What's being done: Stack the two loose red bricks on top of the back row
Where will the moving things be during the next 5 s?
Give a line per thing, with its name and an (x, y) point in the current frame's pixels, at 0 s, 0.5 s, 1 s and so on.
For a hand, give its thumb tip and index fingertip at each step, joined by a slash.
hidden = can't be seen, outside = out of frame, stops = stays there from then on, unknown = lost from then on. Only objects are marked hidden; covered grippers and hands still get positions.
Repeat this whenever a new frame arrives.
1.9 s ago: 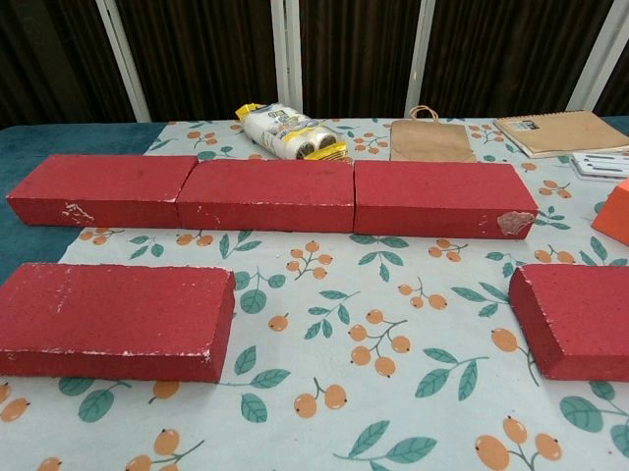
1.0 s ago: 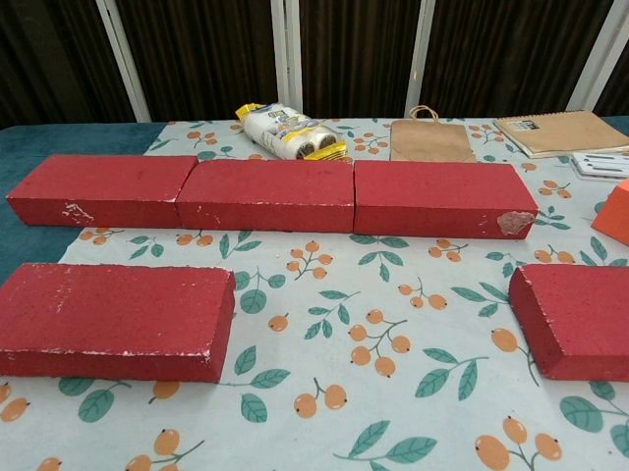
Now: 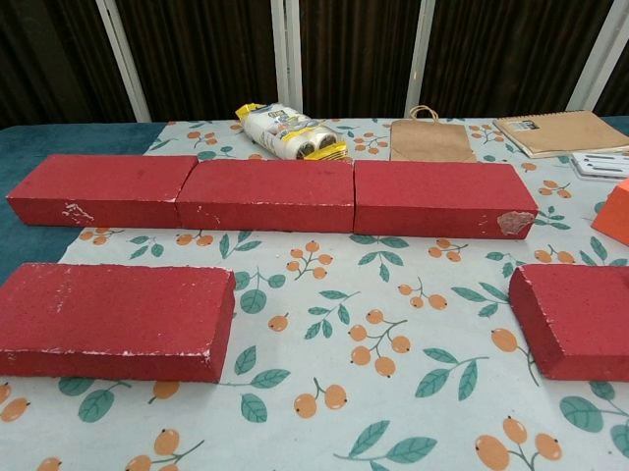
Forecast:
red brick: (586, 321) (586, 321) (586, 321) (586, 321) (586, 321) (586, 320) (585, 318) (573, 267) (531, 183) (460, 141) (411, 147)
right robot hand: outside (627, 353)/(593, 241) (627, 355)/(591, 242) (627, 355)/(606, 242) (627, 362)/(604, 254) (627, 366)/(594, 261) (627, 364)/(583, 264) (619, 310)/(563, 217) (551, 210)/(492, 135) (439, 159)/(417, 104) (392, 163)/(377, 111)

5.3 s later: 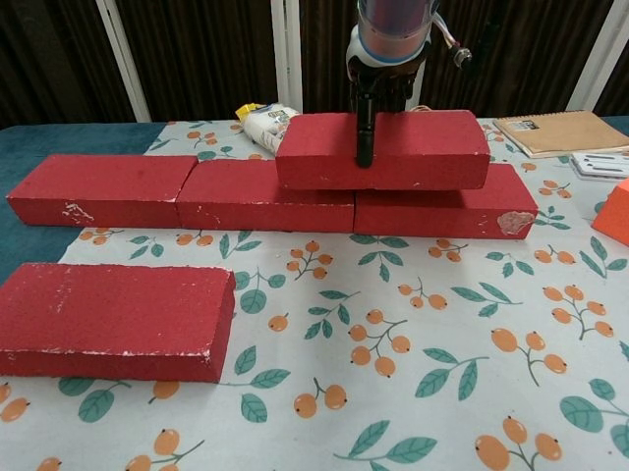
red brick: (382, 151) (354, 156) (362, 160) (365, 160) (365, 164) (366, 170) stops
right robot hand: (364, 166)/(354, 116) (338, 172)/(328, 122) (346, 176)/(338, 127) (347, 176)/(339, 127) (348, 180)/(340, 130) (350, 185)/(342, 135) (350, 185)/(342, 135) (350, 188)/(341, 132) (345, 180)/(335, 125) (340, 171)/(329, 117) outside

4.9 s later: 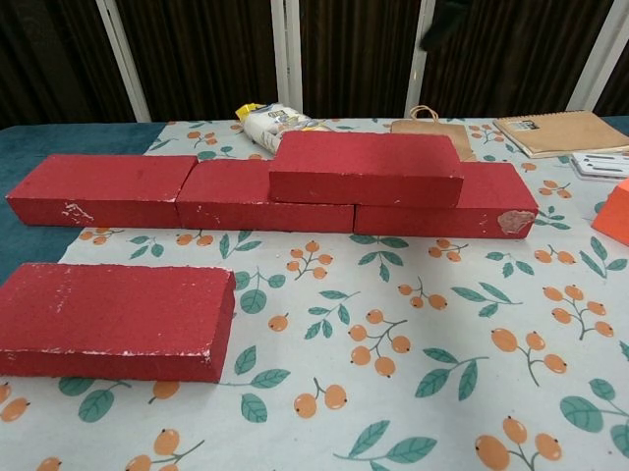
red brick: (110, 322) (110, 322) (110, 322) (110, 322) (110, 322) (110, 322) (112, 321) (112, 321) (112, 320) (113, 318) (116, 305)
left robot hand: outside outside outside outside (5, 297)/(71, 190) (31, 346)/(124, 237) (52, 350)/(137, 242) (56, 360)/(143, 251) (66, 360)/(148, 255) (75, 365)/(156, 261) (84, 348)/(161, 253)

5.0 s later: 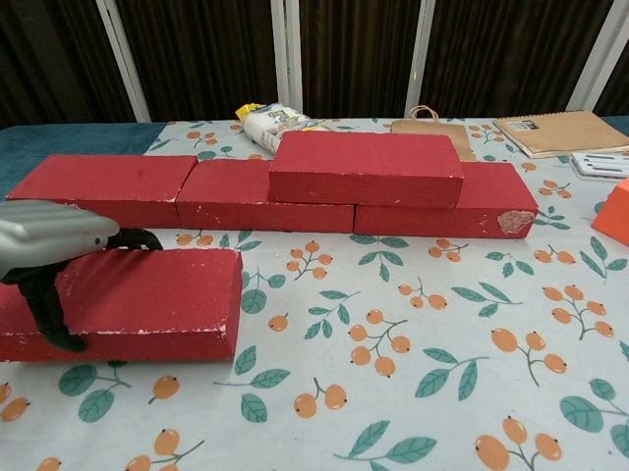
red brick: (116, 305) (114, 177) (124, 71) (149, 86) (163, 117) (165, 138) (173, 151) (183, 158) (188, 161) (190, 162) (192, 164)
left robot hand: (84, 348)/(161, 253) (71, 213)/(154, 128) (94, 97)/(167, 27) (128, 109)/(189, 47) (143, 139)/(200, 80) (144, 159)/(200, 102) (153, 172)/(210, 117) (162, 177)/(219, 124) (168, 179)/(224, 127) (171, 182)/(226, 129) (174, 184)/(228, 131)

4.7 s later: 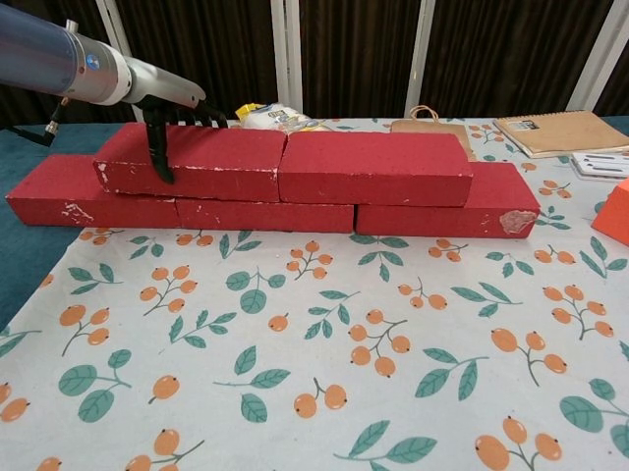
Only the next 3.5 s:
left robot hand: (172, 183)/(227, 130) (175, 185)/(229, 132) (174, 183)/(230, 130) (174, 182)/(230, 129) (174, 173)/(230, 120) (161, 151)/(220, 90) (145, 135)/(209, 65) outside

